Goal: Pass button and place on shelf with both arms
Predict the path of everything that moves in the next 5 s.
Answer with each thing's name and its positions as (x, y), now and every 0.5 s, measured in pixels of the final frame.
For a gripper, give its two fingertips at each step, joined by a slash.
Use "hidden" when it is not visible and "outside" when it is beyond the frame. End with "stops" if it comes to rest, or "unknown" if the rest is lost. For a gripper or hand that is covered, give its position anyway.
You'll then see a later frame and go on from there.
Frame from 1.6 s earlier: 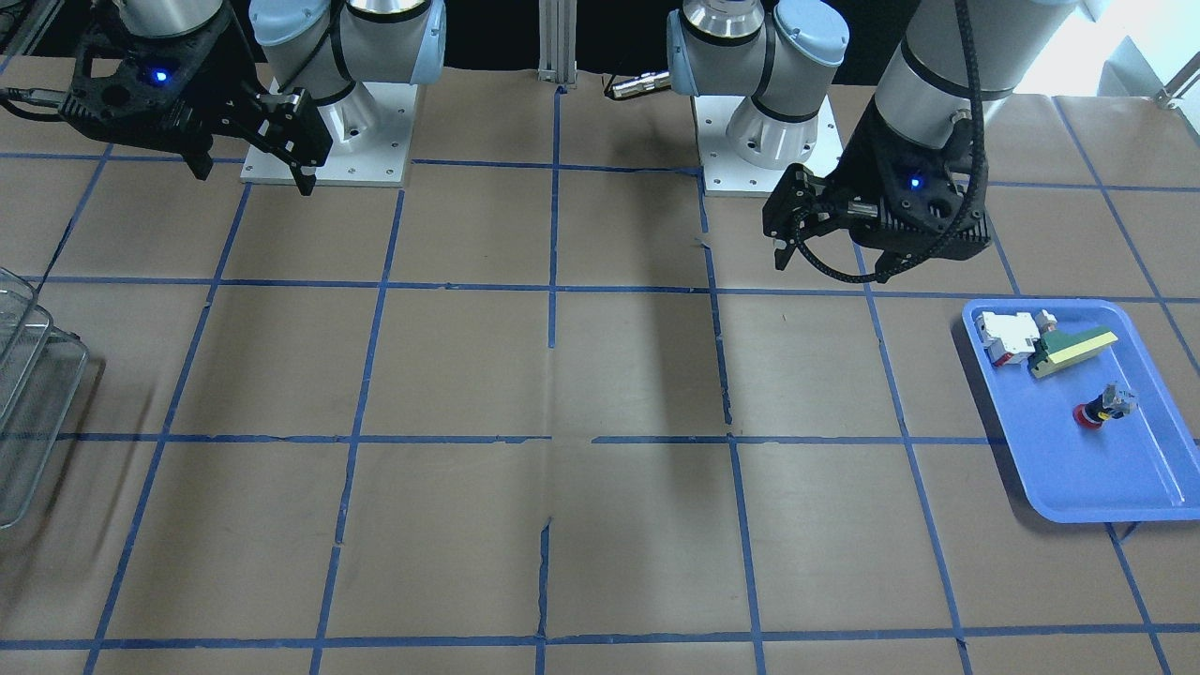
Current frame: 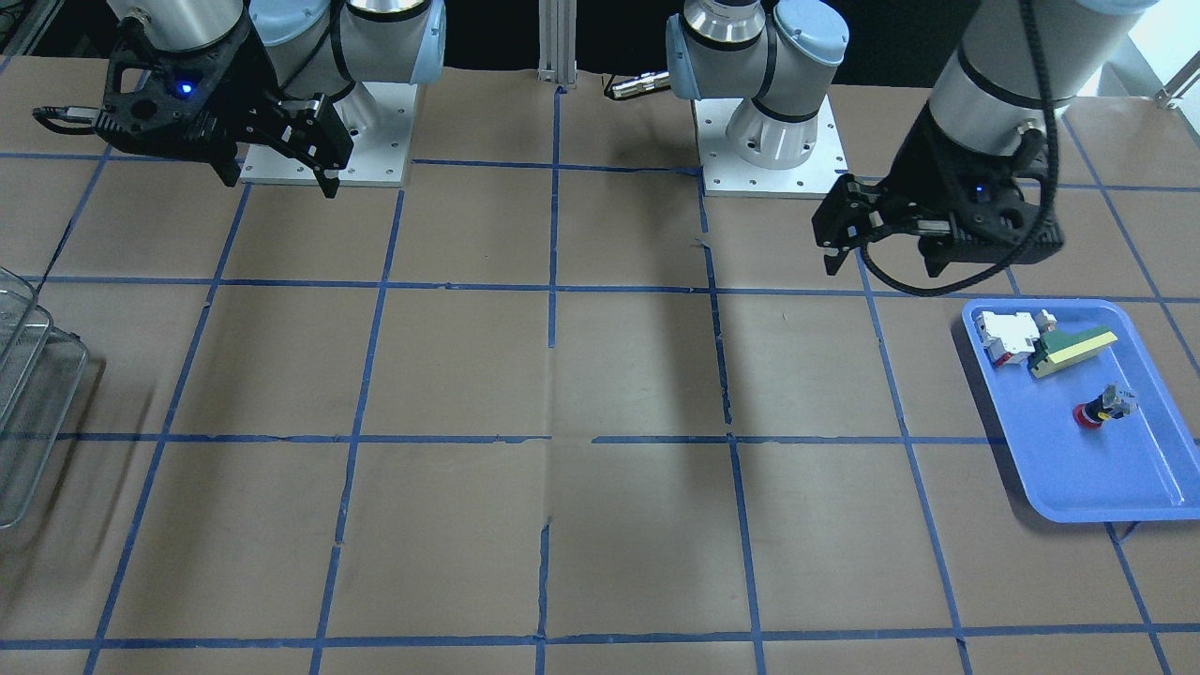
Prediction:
red-capped push button: (1106, 405) (1106, 405) (1106, 405) (1106, 405) (1106, 405) (1106, 405) (1106, 405) (1113, 390) (1046, 354) (908, 305) (743, 250)
robot's left gripper: (929, 270)/(837, 269) (1060, 310)/(974, 307) (1190, 391)/(1110, 373) outside/(1145, 402) (1163, 423)/(1098, 391) (1155, 428)/(1092, 395) (1139, 420)/(1090, 396) (1131, 406)/(1108, 395) (1083, 362)/(1061, 349) (928, 322)/(911, 305) (708, 281)/(699, 258)
robot's right gripper: (322, 191)/(231, 179) (321, 191)/(230, 179) (320, 193)/(229, 180) (320, 193)/(229, 180) (318, 194)/(226, 181) (318, 194)/(226, 180) (319, 192)/(228, 178) (319, 193)/(229, 179) (318, 207)/(232, 188) (339, 234)/(290, 203) (385, 245)/(381, 192)

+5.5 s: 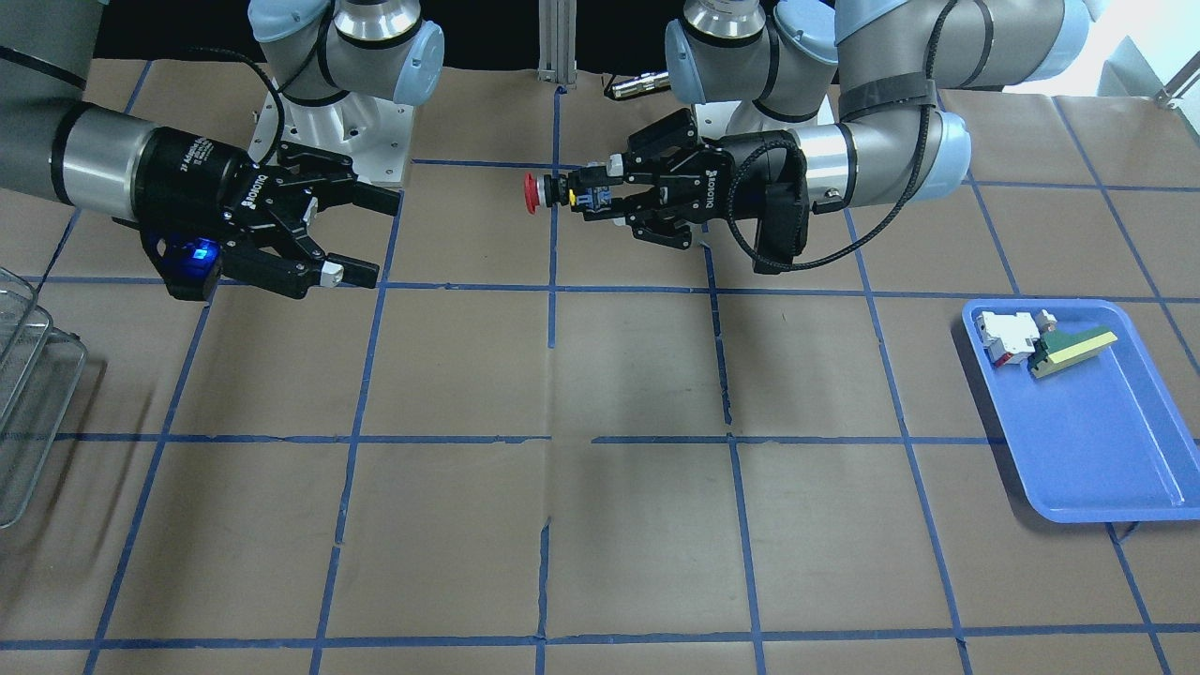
red-capped push button: (568, 191) (538, 173) (534, 178) stops
robot's left gripper: (580, 210)/(577, 182) (546, 187)/(544, 154) (543, 202)/(542, 169) stops
robot's right gripper: (371, 272)/(393, 205) (390, 263)/(416, 191) (414, 200)/(436, 131) (431, 190)/(451, 123) (467, 190)/(482, 123) (474, 197)/(487, 130) (491, 195)/(501, 128) (496, 201)/(505, 134) (497, 202)/(506, 134) (499, 201)/(507, 136) (512, 186)/(516, 154)

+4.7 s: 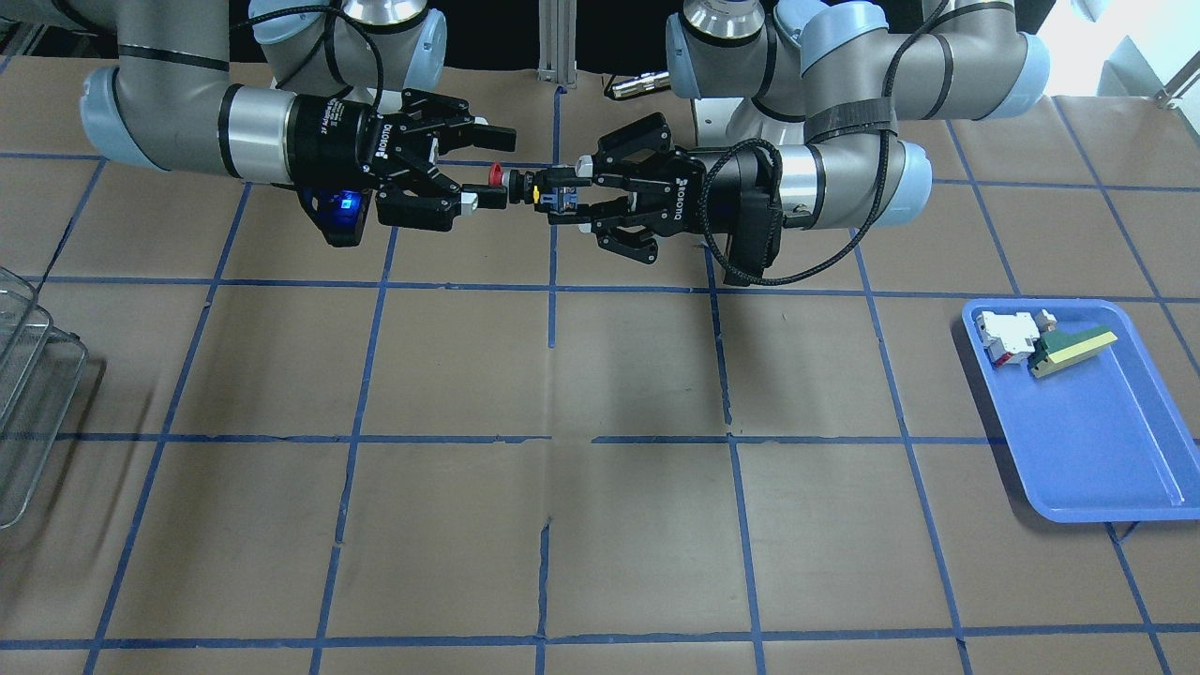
red-capped push button: (534, 189) (536, 186) (517, 189) (495, 192) (419, 203) (225, 230) (39, 255) hidden hidden hidden hidden
robot's left gripper: (543, 211)/(542, 179) (542, 210)/(541, 178) (543, 214)/(542, 181) (553, 232)/(552, 159) (582, 257)/(568, 188) (682, 344)/(644, 306) (809, 314)/(740, 297) (893, 227)/(804, 224) (900, 218)/(809, 219) (918, 229)/(825, 233) (927, 230)/(833, 235)
robot's right gripper: (503, 198)/(510, 139) (512, 185)/(516, 154) (511, 184)/(515, 153) (504, 187)/(508, 156) (418, 197)/(421, 169) (267, 216)/(252, 202) (24, 242)/outside outside outside outside outside

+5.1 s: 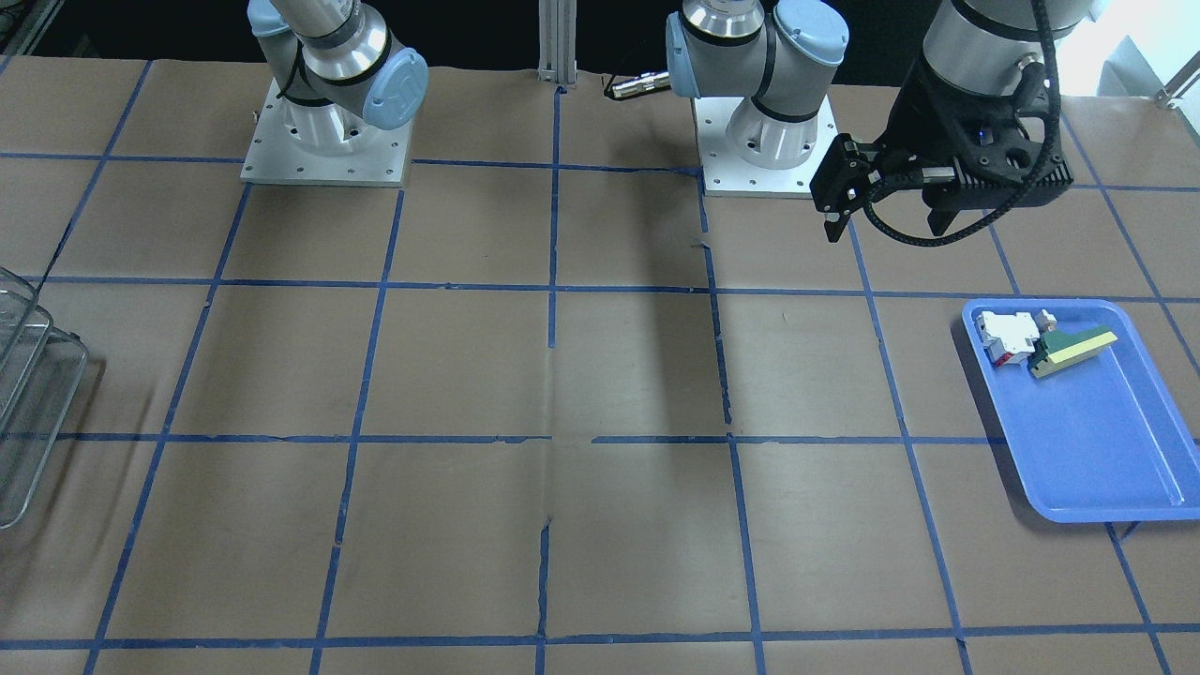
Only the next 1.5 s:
robot's right gripper: outside outside (3, 275)/outside (238, 237)/(136, 226)

